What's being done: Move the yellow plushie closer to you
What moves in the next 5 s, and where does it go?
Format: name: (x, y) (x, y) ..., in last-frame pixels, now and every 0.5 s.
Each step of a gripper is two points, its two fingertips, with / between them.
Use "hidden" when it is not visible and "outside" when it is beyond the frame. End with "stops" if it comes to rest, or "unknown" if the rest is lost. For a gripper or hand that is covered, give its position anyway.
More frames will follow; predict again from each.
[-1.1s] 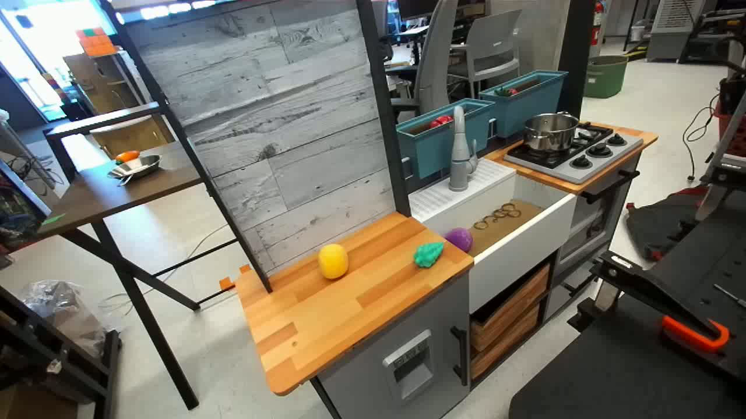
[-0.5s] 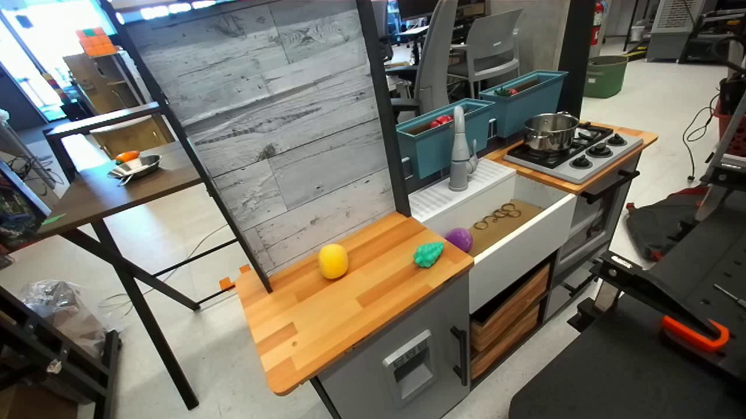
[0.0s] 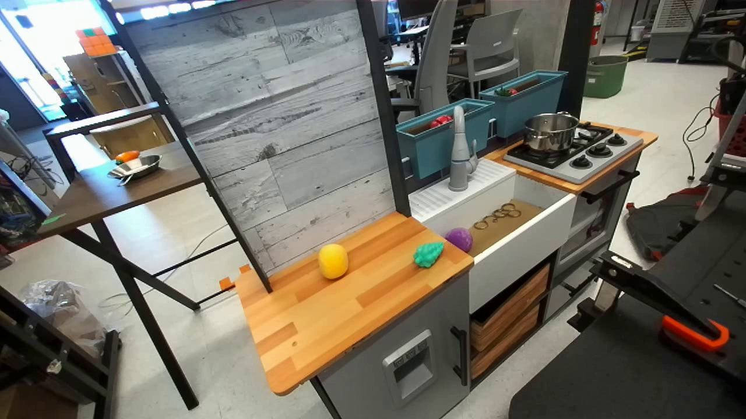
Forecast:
yellow plushie: (333, 261) (333, 261) (333, 261) (333, 261) (333, 261) (333, 261) (331, 261) (323, 260) (323, 261) (334, 269) (365, 275)
gripper: outside outside outside/(651, 6) (521, 144)/(454, 167) (412, 202)/(354, 211) (365, 224)/(317, 231) (350, 249)/(304, 257) (336, 263)/(314, 267) (324, 256)/(313, 257) (340, 270)/(328, 271) (375, 283)/(363, 285)

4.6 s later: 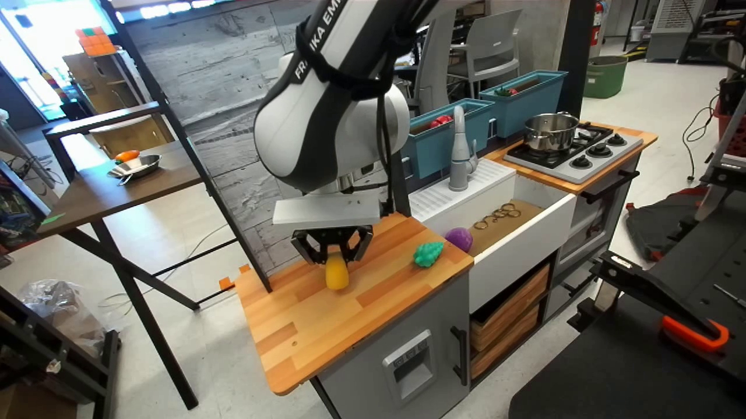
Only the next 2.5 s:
yellow plushie: (336, 271) (372, 276) (383, 281) (392, 286) stops
gripper: (346, 275)/(334, 276) (382, 280)/(370, 283) (403, 284)/(390, 287) (410, 281)/(371, 289) (395, 252)/(344, 261) (424, 211)/(359, 230)

